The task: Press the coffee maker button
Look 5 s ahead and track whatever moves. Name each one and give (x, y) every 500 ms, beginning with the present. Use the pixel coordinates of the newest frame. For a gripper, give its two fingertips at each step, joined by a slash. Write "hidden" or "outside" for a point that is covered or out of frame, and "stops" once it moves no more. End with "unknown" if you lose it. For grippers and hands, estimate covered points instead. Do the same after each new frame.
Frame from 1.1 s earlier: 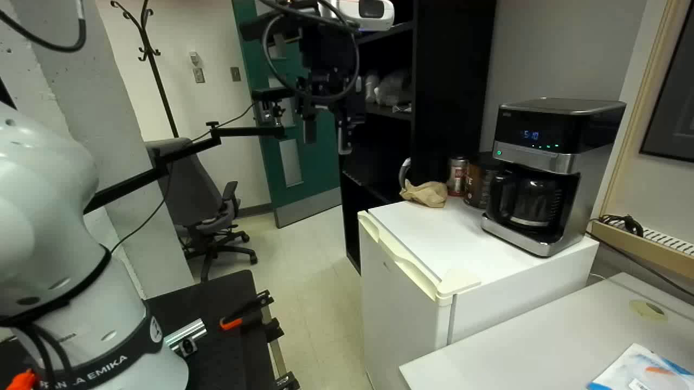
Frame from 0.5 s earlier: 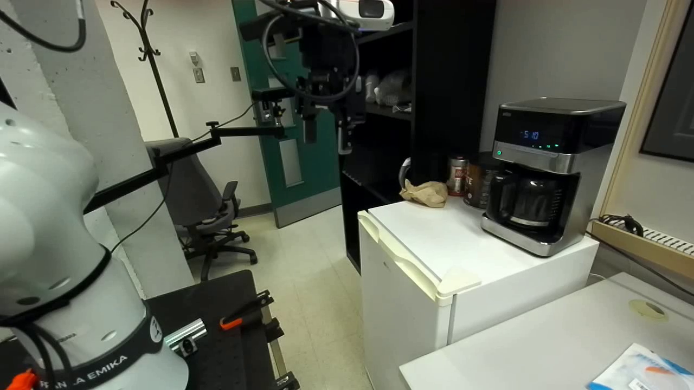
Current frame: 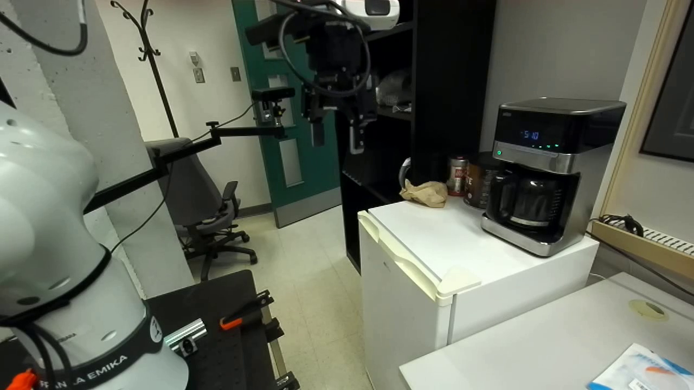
gripper: (358, 153)/(323, 148) (426, 152)/(377, 160) (472, 154)/(424, 170) (487, 162)/(466, 174) (516, 152)/(515, 152) (546, 142)/(545, 143) (540, 154)/(539, 155) (541, 155)/(541, 155) (541, 157)/(540, 157) (541, 156)/(541, 156) (538, 152)/(537, 153)

